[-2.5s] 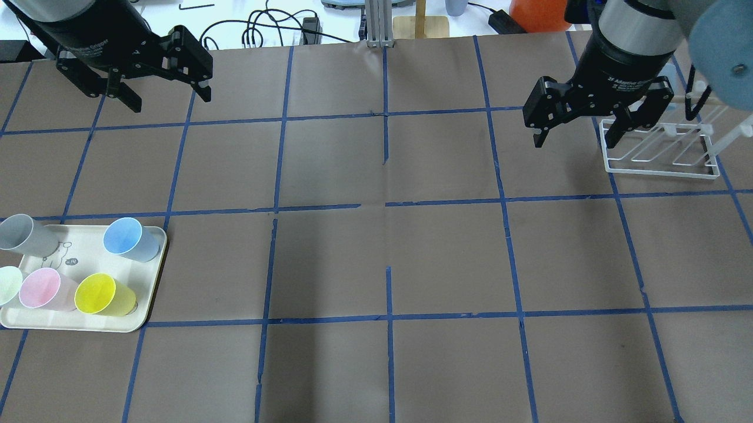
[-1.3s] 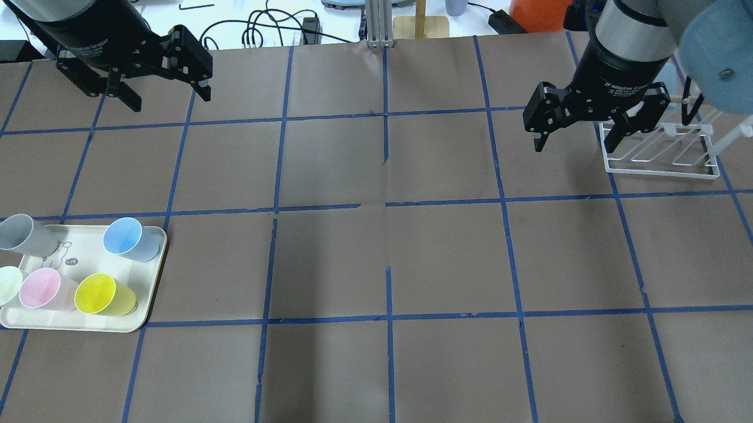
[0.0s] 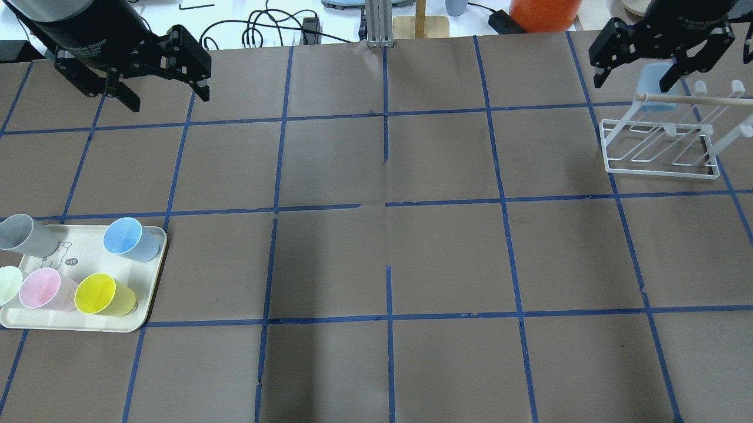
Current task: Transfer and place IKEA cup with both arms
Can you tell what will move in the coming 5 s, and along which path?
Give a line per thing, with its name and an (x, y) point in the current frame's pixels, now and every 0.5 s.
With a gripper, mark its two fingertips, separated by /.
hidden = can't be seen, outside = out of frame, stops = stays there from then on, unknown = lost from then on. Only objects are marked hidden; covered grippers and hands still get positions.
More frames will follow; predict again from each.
robot's right gripper: (598, 85)/(659, 89) (625, 51)/(684, 52) (643, 41)/(698, 41) (646, 43)/(697, 45) (642, 48)/(690, 50) (639, 59)/(685, 60) (634, 67)/(679, 69) (634, 71)/(679, 73) (635, 74)/(676, 76) (637, 76)/(671, 78) (642, 68)/(675, 70)

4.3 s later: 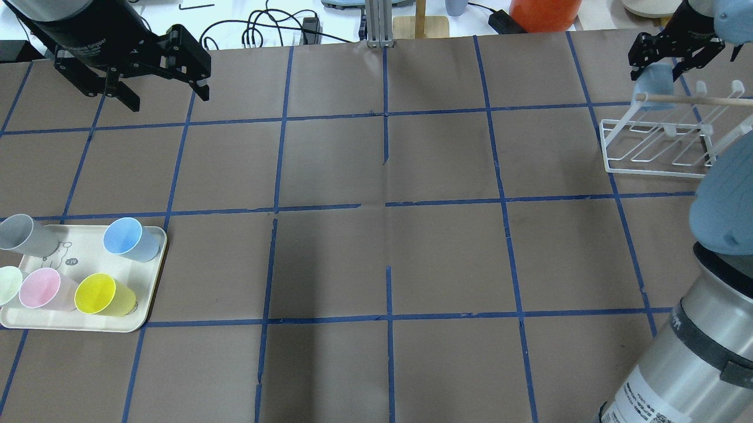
light blue cup: (654, 86) (660, 77) (666, 68) (670, 51) (673, 34) (587, 18) (488, 3) (412, 1) (360, 2) (332, 18) (309, 31)
robot's left gripper: (140, 106)/(204, 95) (140, 106)/(204, 95) (140, 106)/(204, 95) (140, 106)/(204, 95) (139, 104)/(203, 94) (125, 100)/(186, 83) (123, 104)/(170, 70) (135, 71)/(152, 15) (167, 50)/outside (198, 43)/outside (209, 28)/outside
robot's right gripper: (636, 76)/(672, 78) (640, 72)/(672, 74) (650, 57)/(683, 57) (664, 36)/(700, 36) (664, 18)/(701, 19) outside/(608, 11) outside outside outside/(385, 3) outside/(358, 28) (318, 5)/(335, 56)

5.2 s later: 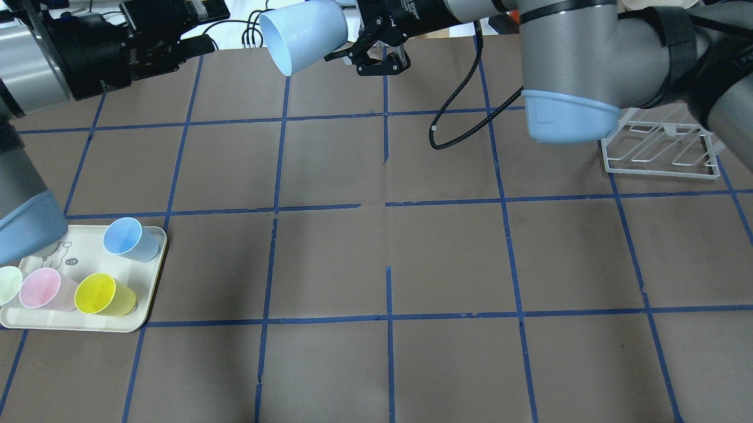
robot's left gripper: (214, 40)/(228, 8) (224, 58)/(240, 33) (233, 58)/(251, 36) (251, 62)/(271, 42) (267, 64)/(288, 45) (267, 51)/(288, 32) (269, 35)/(287, 22) (273, 29)/(287, 19) (274, 28)/(287, 20) (281, 31)/(287, 28) (285, 39)/(291, 36)

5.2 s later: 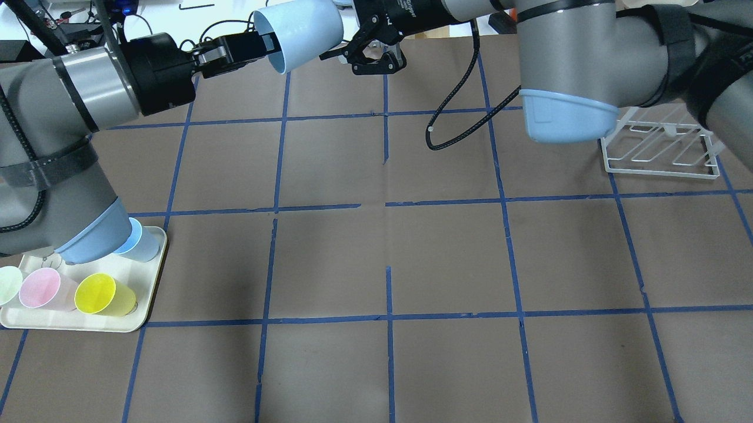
light blue cup: (298, 33) (305, 36) (295, 27) (262, 39) (210, 73) (149, 115) (73, 173) (52, 213) (54, 229) (67, 241) (66, 241)
robot's left gripper: (285, 39)/(291, 36) (284, 37)/(289, 35) (283, 34)/(284, 34) (239, 22)/(240, 22) (192, 49)/(193, 48) (124, 122)/(126, 121) (42, 171)/(44, 171) (30, 206)/(31, 206) (33, 221)/(34, 222) (41, 231)/(56, 234) (13, 186)/(50, 190)
robot's right gripper: (308, 5)/(325, 56) outside/(333, 64) outside/(343, 58) outside/(374, 41) outside/(433, 20) outside/(457, 56) (457, 63)/(500, 95) (502, 98)/(560, 114) (526, 140)/(589, 147) (536, 144)/(600, 148) (536, 142)/(601, 145)

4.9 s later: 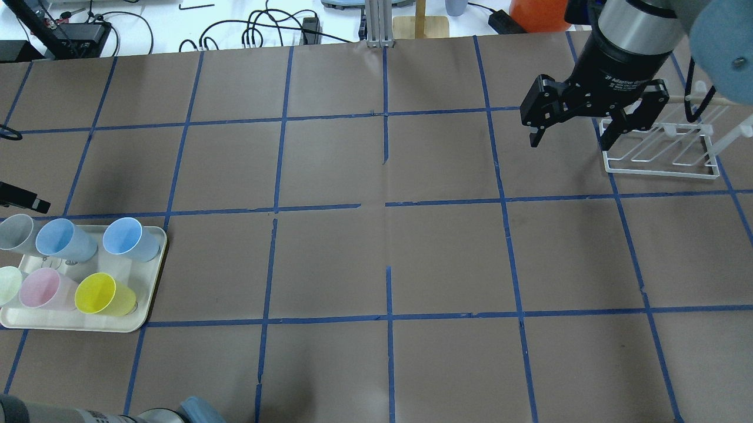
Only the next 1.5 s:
robot's left gripper: (14, 203)/(47, 208) (77, 130)/(122, 125) (142, 114)/(196, 101) (131, 124)/(193, 118)

